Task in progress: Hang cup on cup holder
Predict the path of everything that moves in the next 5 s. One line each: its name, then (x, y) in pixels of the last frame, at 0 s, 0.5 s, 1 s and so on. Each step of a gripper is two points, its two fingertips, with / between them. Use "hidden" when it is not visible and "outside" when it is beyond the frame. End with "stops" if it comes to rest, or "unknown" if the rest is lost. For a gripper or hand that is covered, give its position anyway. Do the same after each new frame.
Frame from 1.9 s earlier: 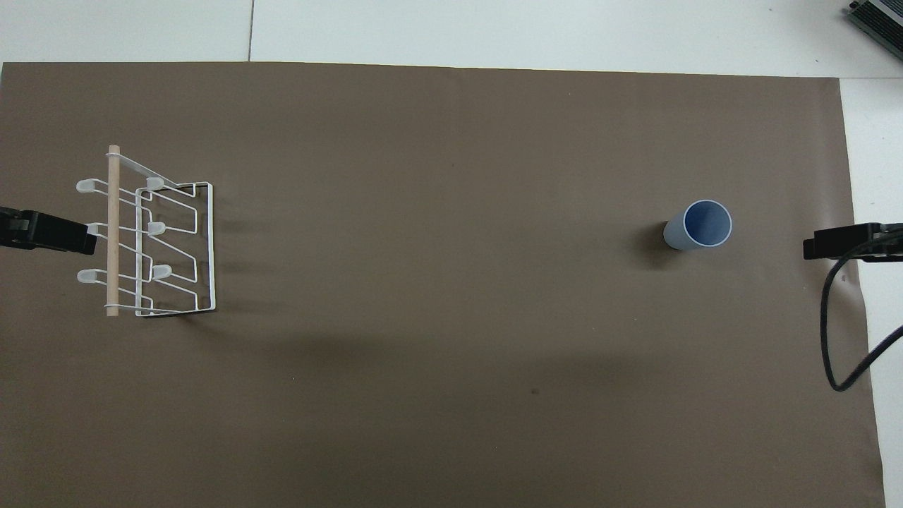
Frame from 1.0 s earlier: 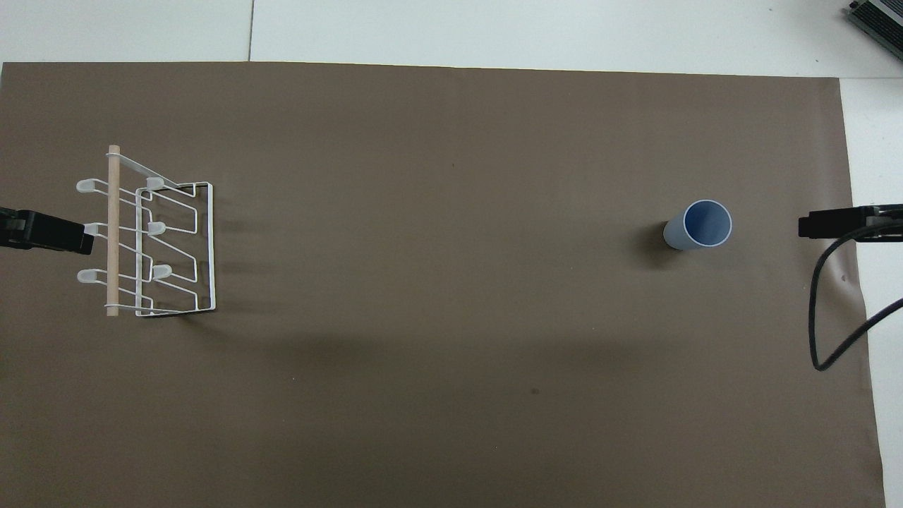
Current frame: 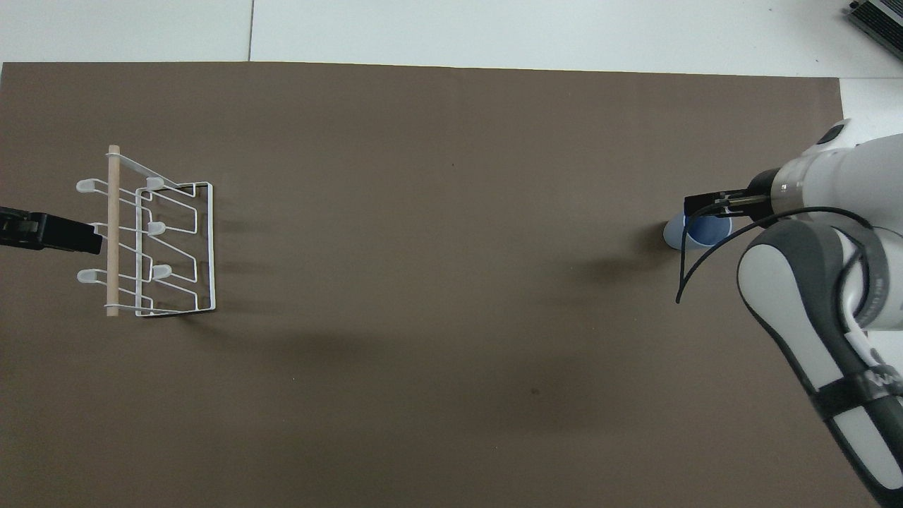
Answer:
light blue cup: (698, 226) (698, 226) (698, 226) (698, 225) (690, 217) (691, 203) (537, 187) (432, 170) (359, 193) (284, 260) (260, 274)
robot's left gripper: (92, 243)/(14, 235) (81, 250)/(1, 243) (82, 251)/(3, 243) (84, 251)/(4, 244) (76, 253)/outside (78, 255)/outside (88, 247)/(10, 262) (124, 189)/(82, 250) (131, 128)/(130, 216) (155, 139)/(162, 225) (174, 194)/(163, 279)
robot's right gripper: (719, 208)/(666, 212) (688, 214)/(639, 219) (665, 222)/(633, 225) (654, 221)/(651, 222) (658, 219)/(655, 220) (624, 195)/(621, 195) (508, 183)/(505, 182) (394, 150)/(392, 148) (290, 211)/(288, 209) (234, 262)/(231, 260) (228, 254)/(225, 252)

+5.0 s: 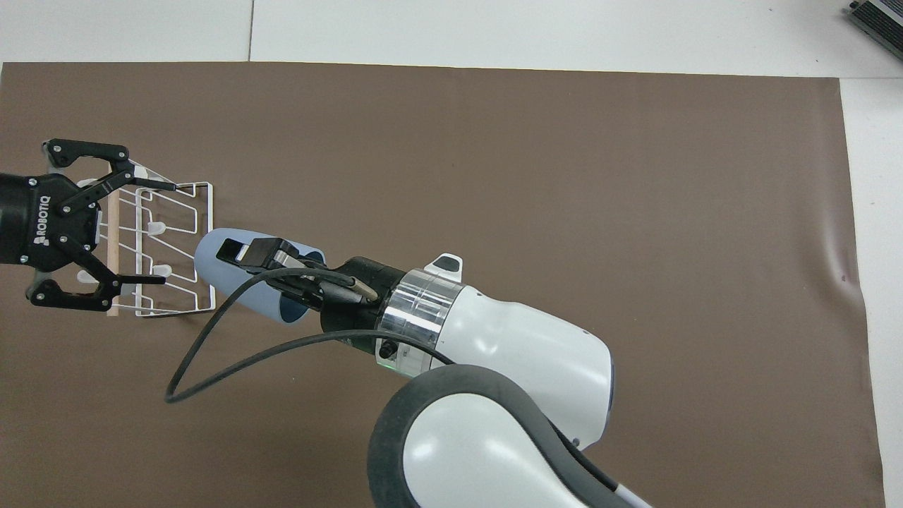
light blue cup: (260, 274) (258, 272) (261, 271) (261, 271) (262, 272) (253, 269) (225, 262) (179, 238) (125, 200) (70, 162) (87, 153)
robot's left gripper: (174, 194)/(163, 278) (215, 214)/(199, 299) (237, 216)/(221, 300) (243, 224)/(230, 292) (245, 229)/(232, 291) (241, 228)/(228, 290) (193, 217)/(183, 278) (137, 211)/(120, 269) (61, 139)/(29, 191) (40, 111)/outside (71, 103)/(33, 143)
robot's right gripper: (228, 254)/(225, 252) (228, 252)/(225, 250) (229, 251)/(226, 248) (229, 251)/(226, 249) (233, 253)/(226, 248) (258, 265)/(218, 234) (282, 250)/(219, 238) (368, 200)/(309, 235) (368, 200)/(309, 235) (382, 192)/(327, 233) (386, 193)/(333, 237)

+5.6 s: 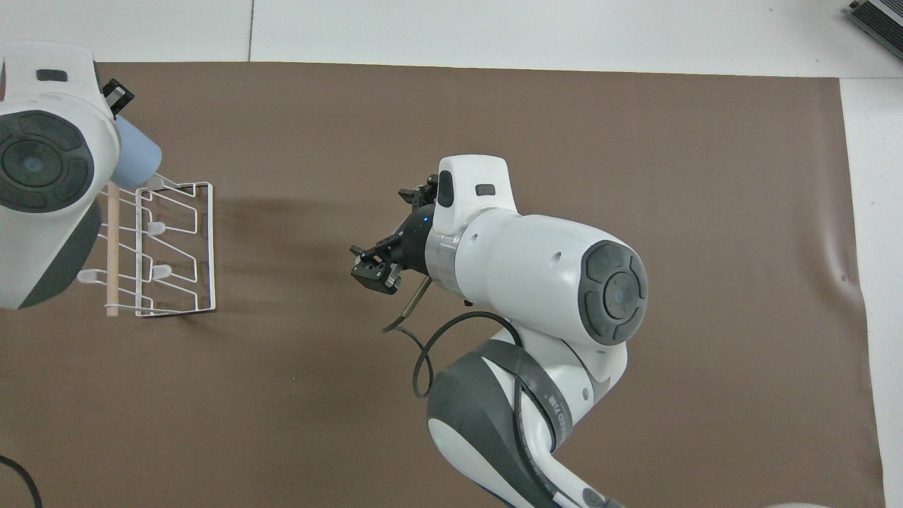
light blue cup: (119, 147) (130, 153) (122, 144) (139, 159) (157, 175) (175, 191) stops
robot's left gripper: (108, 108)/(71, 144) (115, 112)/(79, 148) (99, 96)/(63, 134) (122, 117)/(86, 152) (139, 135)/(104, 168) (146, 115)/(102, 162) (165, 94)/(120, 143) (115, 139)/(40, 178) (80, 237)/outside (62, 253)/outside (79, 235)/outside
robot's right gripper: (402, 196)/(358, 248) (521, 161)/(480, 209) (524, 159)/(484, 208) (599, 135)/(553, 175) (711, 131)/(656, 155) (780, 159)/(720, 172) (840, 183)/(770, 192) (843, 197)/(770, 199) (871, 202)/(794, 199) (892, 207)/(814, 202) (901, 209)/(824, 203)

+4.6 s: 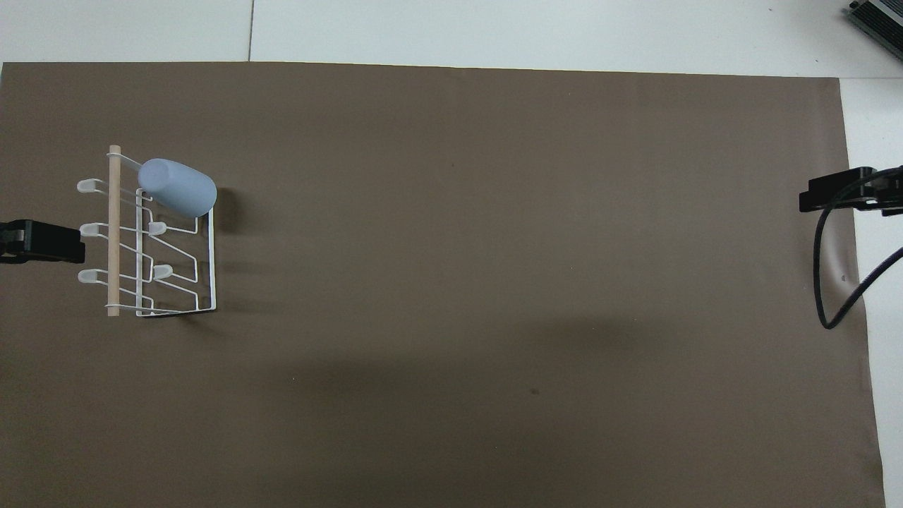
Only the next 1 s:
robot's left gripper: (61, 252)/outside (81, 235)/outside (64, 237)/outside

